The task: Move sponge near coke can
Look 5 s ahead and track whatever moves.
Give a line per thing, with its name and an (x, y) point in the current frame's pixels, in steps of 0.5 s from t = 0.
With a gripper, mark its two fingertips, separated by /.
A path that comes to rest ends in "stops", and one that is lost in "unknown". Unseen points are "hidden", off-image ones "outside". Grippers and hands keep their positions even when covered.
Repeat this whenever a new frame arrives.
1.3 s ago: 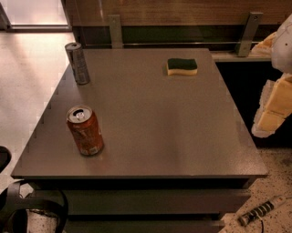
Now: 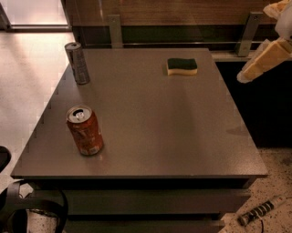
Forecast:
green and yellow sponge: (182, 66) (182, 66) (182, 66) (182, 66) (182, 66) (182, 66) (179, 67) (175, 68) (174, 68) (177, 66) (188, 60)
robot gripper: (265, 10)/(240, 79) (247, 16)/(221, 66) (237, 22)/(212, 63) (229, 30)/(203, 66) (215, 43)/(190, 72) (204, 53)/(180, 78) (193, 58)/(175, 76) (185, 62)/(174, 74) (184, 62)/(172, 74) (187, 60)/(175, 72) (198, 53)/(185, 66)

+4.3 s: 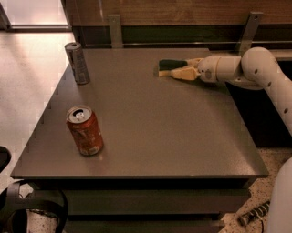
green and yellow sponge: (173, 68) (184, 62) (195, 55) (199, 58) (190, 78) (180, 98) (161, 118) (145, 132) (145, 131) (144, 135) (142, 149)
robot gripper: (183, 62)/(171, 74) (194, 55)/(182, 68) (206, 49)/(192, 62) (210, 50)/(197, 65) (201, 68)/(188, 86) (192, 86)/(180, 107) (171, 103)/(162, 128) (154, 114)/(148, 143) (153, 113)/(147, 142) (155, 110)/(148, 145) (160, 101)/(152, 157)

